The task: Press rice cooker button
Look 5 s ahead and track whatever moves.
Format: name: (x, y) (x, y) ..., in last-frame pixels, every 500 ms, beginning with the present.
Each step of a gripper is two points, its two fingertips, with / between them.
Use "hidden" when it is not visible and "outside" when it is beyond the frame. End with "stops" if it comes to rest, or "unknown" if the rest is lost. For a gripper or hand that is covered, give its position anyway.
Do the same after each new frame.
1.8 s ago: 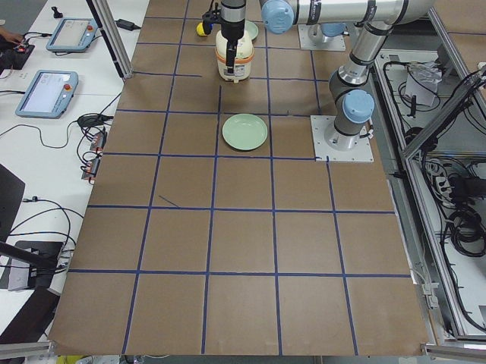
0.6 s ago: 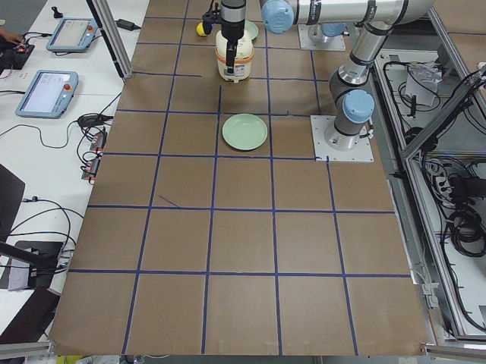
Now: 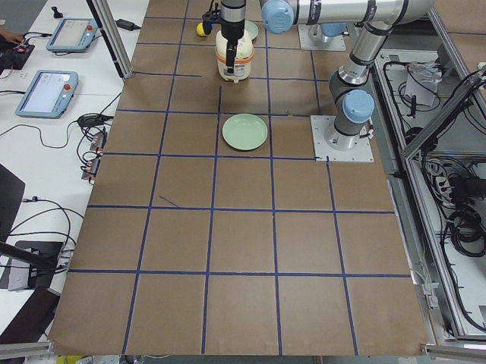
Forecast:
robot's right gripper: outside outside outside outside (226, 13)/(226, 13) (227, 29)/(227, 29) (227, 31)/(227, 31) (227, 32)/(227, 32) stops

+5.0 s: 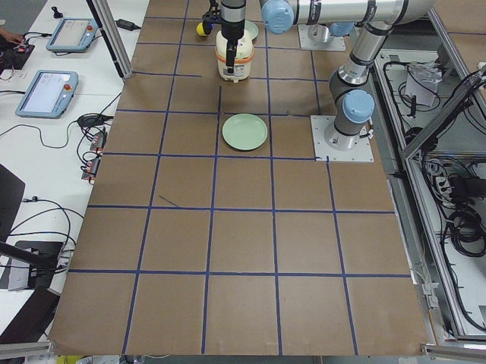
white rice cooker lid: (235, 43) (235, 41) (235, 38) (236, 31) stops
robot's right gripper: (229, 34)/(229, 34) (230, 35)/(230, 35) (225, 21)/(225, 21) outside outside outside stops

